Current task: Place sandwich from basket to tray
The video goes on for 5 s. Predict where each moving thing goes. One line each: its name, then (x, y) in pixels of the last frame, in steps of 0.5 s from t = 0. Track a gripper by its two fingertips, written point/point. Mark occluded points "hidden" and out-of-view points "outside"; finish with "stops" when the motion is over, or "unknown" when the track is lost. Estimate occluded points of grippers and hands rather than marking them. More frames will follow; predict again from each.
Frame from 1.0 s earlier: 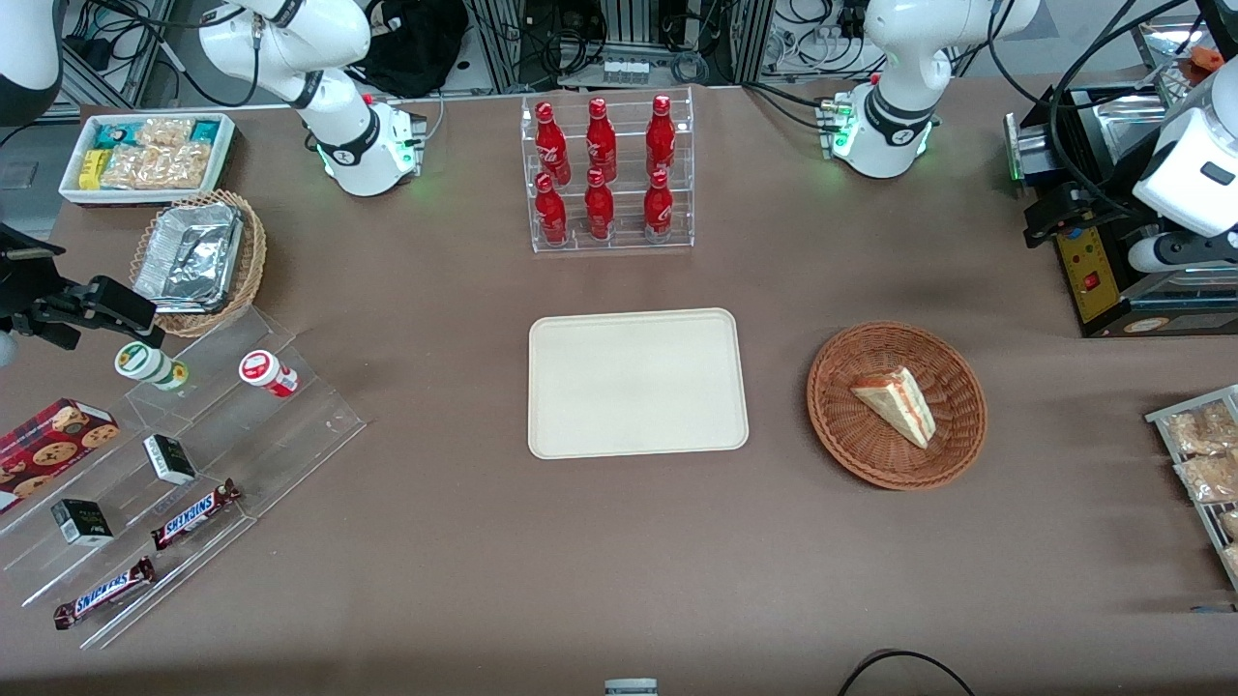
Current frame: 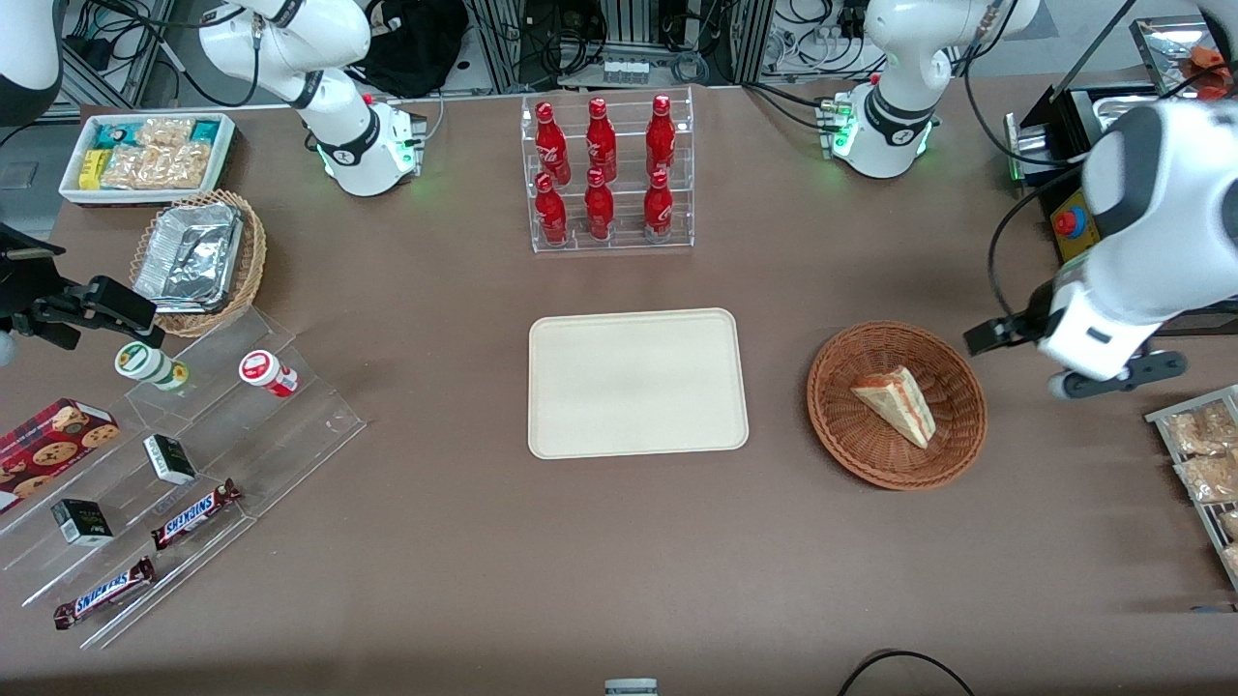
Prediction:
triangular sandwich: (896, 404) (896, 404) (896, 404) (896, 404) (895, 403) (891, 397) (855, 389) (724, 385) (651, 378) (631, 375) (631, 375)
gripper: (975, 346)/(1040, 330) (917, 392)/(962, 361) (889, 402)/(924, 365) (871, 405)/(905, 371) (881, 400)/(899, 382) (913, 386)/(921, 378) (841, 357)/(852, 351) (705, 349)/(713, 347) (647, 343)/(654, 343) (630, 345)/(637, 345) (623, 348)/(646, 348)

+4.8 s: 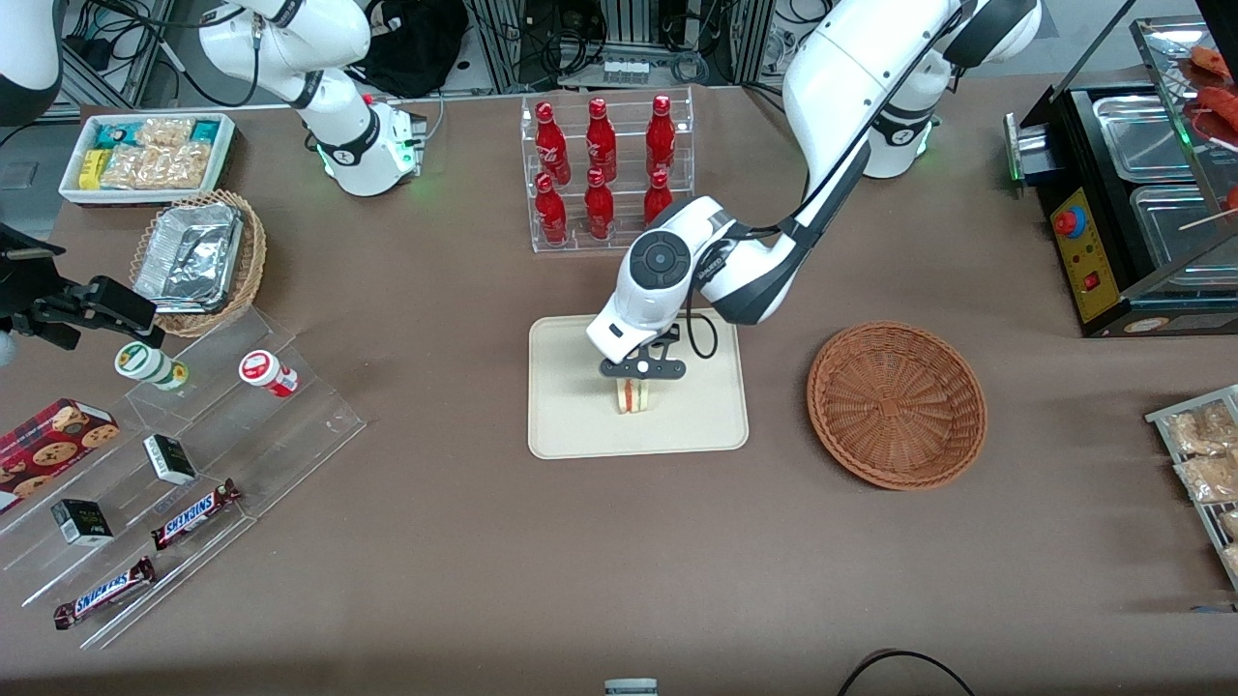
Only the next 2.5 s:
gripper: (629, 348)/(637, 348) (611, 350)/(652, 350) (659, 338)/(718, 331) (804, 326)/(870, 305) (924, 280)/(997, 265) (999, 261)/(1075, 250)

